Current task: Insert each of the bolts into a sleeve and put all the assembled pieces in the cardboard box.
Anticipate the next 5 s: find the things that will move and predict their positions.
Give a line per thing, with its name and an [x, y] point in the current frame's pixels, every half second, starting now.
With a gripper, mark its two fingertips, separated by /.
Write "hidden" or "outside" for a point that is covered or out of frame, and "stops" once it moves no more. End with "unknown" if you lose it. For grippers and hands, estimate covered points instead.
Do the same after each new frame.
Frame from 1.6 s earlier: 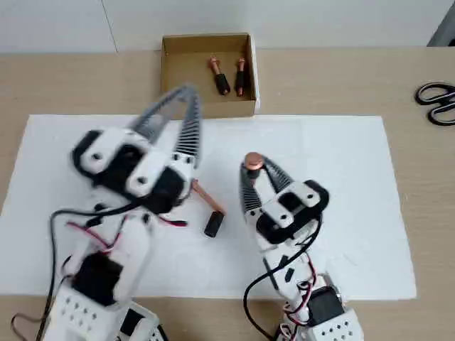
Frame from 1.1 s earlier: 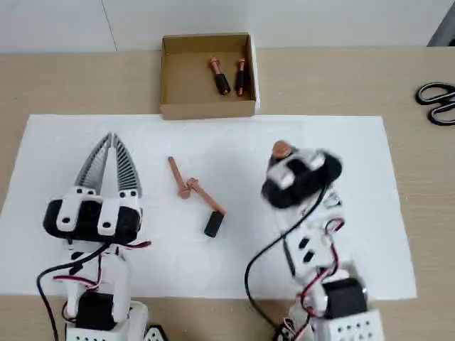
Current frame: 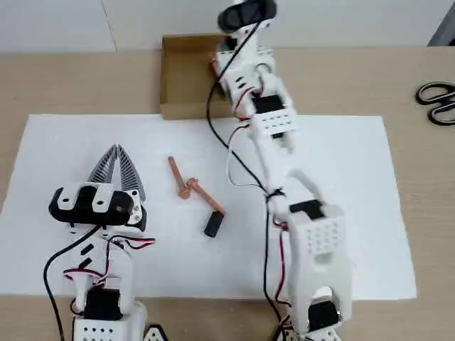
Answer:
copper bolt with black sleeve: [229, 55] [201, 70] [195, 83] [195, 85] [195, 85] [195, 85] hidden hidden [195, 85] stops
black sleeve: [214, 224] [214, 224] [214, 224] [214, 224] [214, 224] [214, 224] [214, 224] hidden hidden hidden [212, 192]
left gripper: [114, 144]/[119, 145] [114, 144]/[119, 145] [119, 148]/[123, 149] [110, 151]/[116, 151] [111, 168]/[117, 168] [100, 183]/[105, 183] [51, 189]/[58, 189] [52, 189]/[59, 189] [52, 189]/[60, 189] [67, 181]/[74, 181] [91, 169]/[99, 168]
right gripper: [222, 60]/[237, 55] [194, 73]/[209, 70] [188, 87]/[203, 83] [200, 75]/[220, 69] [197, 97]/[217, 94] [195, 124]/[215, 122] [194, 163]/[215, 162] [198, 187]/[218, 189] [202, 211]/[221, 216] [204, 211]/[222, 216] [204, 194]/[221, 197]

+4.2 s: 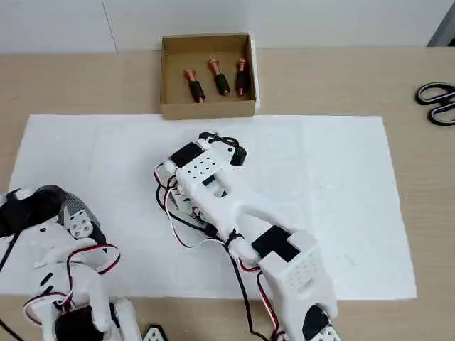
black sleeve: hidden hidden [212, 192] hidden hidden [319, 182] hidden hidden hidden hidden hidden
left gripper: [53, 189]/[60, 189] [77, 176]/[84, 176] [103, 165]/[111, 164] [138, 157]/[148, 158] [171, 155]/[181, 156] [172, 151]/[185, 154] [168, 159]/[187, 166] [167, 160]/[189, 168] [171, 155]/[194, 164] [165, 133]/[188, 143] [173, 148]/[195, 158]
right gripper: [204, 220]/[223, 227] [204, 204]/[221, 208] [213, 184]/[230, 186] [259, 163]/[275, 163] [296, 187]/[314, 187] [314, 176]/[331, 176] [328, 179]/[346, 179] [330, 179]/[347, 179] [328, 182]/[346, 181] stops

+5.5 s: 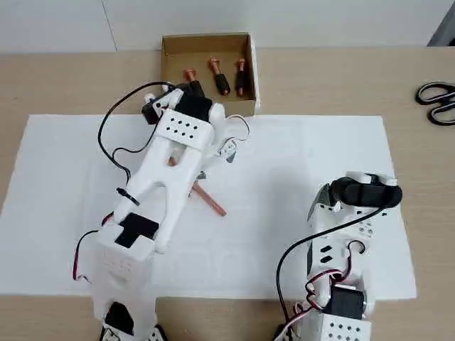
copper bolt: [205, 197] [205, 197] [205, 197] [208, 193] [235, 163] [222, 115] [207, 117] [195, 132] [173, 131] [197, 142] [216, 154]
black sleeve: hidden hidden hidden hidden hidden hidden [264, 180] [258, 175] [247, 170] [221, 183] [232, 177]
left gripper: [181, 169]/[202, 178] [193, 198]/[222, 185] [196, 207]/[220, 196] [198, 190]/[205, 186] [227, 155]/[235, 152] [216, 104]/[226, 104] [201, 110]/[213, 111] [184, 125]/[198, 125] [155, 130]/[174, 125] [180, 139]/[200, 137] [200, 149]/[220, 151]
right gripper: [328, 183]/[346, 182] [328, 183]/[346, 182] [328, 183]/[346, 182] [327, 183]/[345, 182] [319, 184]/[337, 182] [285, 191]/[302, 187] [259, 183]/[277, 178] [246, 172]/[264, 165] [235, 168]/[252, 158] [210, 183]/[225, 169] [222, 177]/[235, 164]

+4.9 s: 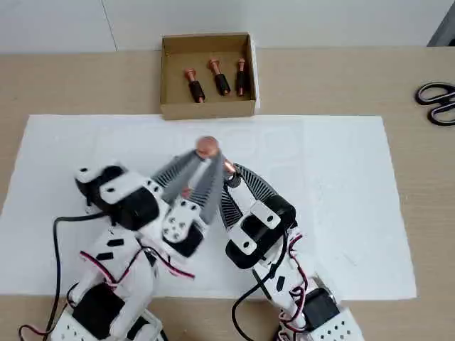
copper bolt: [216, 155] [217, 150] [215, 148] [230, 166] [229, 165] [229, 165] [227, 163] [220, 156] [224, 161] [226, 162] [230, 168]
left gripper: [199, 150]/[219, 152] [202, 145]/[223, 148] [200, 144]/[222, 148] [218, 162]/[237, 170] [217, 160]/[237, 170] [218, 159]/[237, 171] [216, 158]/[235, 170] [208, 151]/[227, 164] [213, 156]/[232, 168] [214, 158]/[233, 168] [207, 167]/[227, 172]
right gripper: [222, 177]/[235, 164] [222, 177]/[236, 164] [222, 177]/[235, 163] [221, 177]/[235, 163] [220, 177]/[235, 163] [220, 176]/[235, 163] [221, 176]/[235, 163] [222, 176]/[235, 163] [222, 176]/[235, 163] [225, 173]/[238, 161] [229, 173]/[244, 160]

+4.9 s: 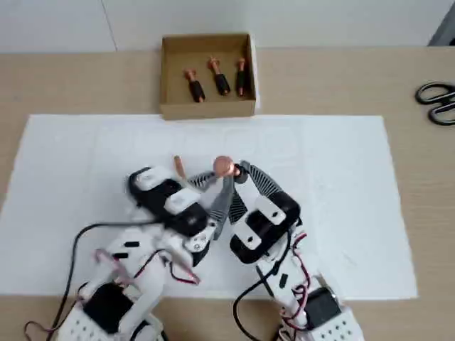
copper bolt: [228, 168] [237, 171] [264, 169] [354, 181] [408, 191] hidden [336, 92] [295, 71] [256, 56] hidden hidden
black sleeve: [240, 174] [242, 175] [265, 173] [352, 187] [403, 197] hidden [334, 96] [294, 74] hidden hidden hidden
left gripper: [215, 172]/[232, 176] [172, 147]/[207, 157] [72, 150]/[94, 154] [13, 165]/[19, 163] [13, 167]/[19, 165] [17, 165]/[22, 164] [24, 167]/[29, 166] [62, 158]/[68, 158] [111, 156]/[117, 157] [131, 162]/[136, 163] [132, 164]/[137, 165]
right gripper: [229, 173]/[243, 161] [229, 172]/[246, 159] [254, 169]/[272, 160] [342, 178]/[364, 177] [396, 183]/[418, 189] [394, 164]/[413, 170] [349, 117]/[370, 120] [284, 74]/[303, 73] [249, 61]/[266, 55] [235, 66]/[251, 58] [230, 75]/[246, 67]

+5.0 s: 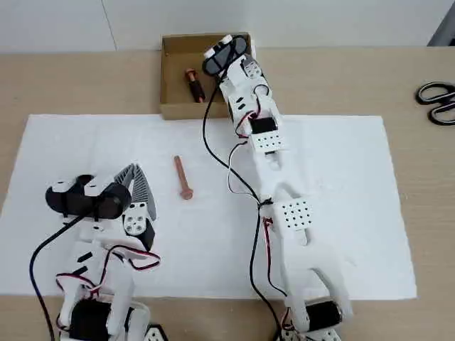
copper bolt with black sleeve: [195, 85] [195, 85] [195, 85] [186, 88] [178, 90] stops
copper bolt with black sleeve: [220, 77] [220, 77] [210, 82] [199, 84] [189, 86] [184, 87] stops
left gripper: [132, 164]/[137, 165] [132, 164]/[137, 165] [117, 161]/[124, 162] outside outside outside [26, 188]/[30, 187] [81, 141]/[86, 141] [97, 158]/[105, 158] [120, 164]/[130, 165] [132, 165]/[138, 172]
right gripper: [230, 75]/[246, 67] [230, 75]/[247, 67] [218, 80]/[251, 55] [238, 59]/[278, 38] [258, 38]/[304, 21] [295, 57]/[335, 47] [312, 101]/[341, 98] [286, 134]/[308, 131] [302, 155]/[319, 154] [309, 181]/[321, 180] [314, 194]/[324, 192]

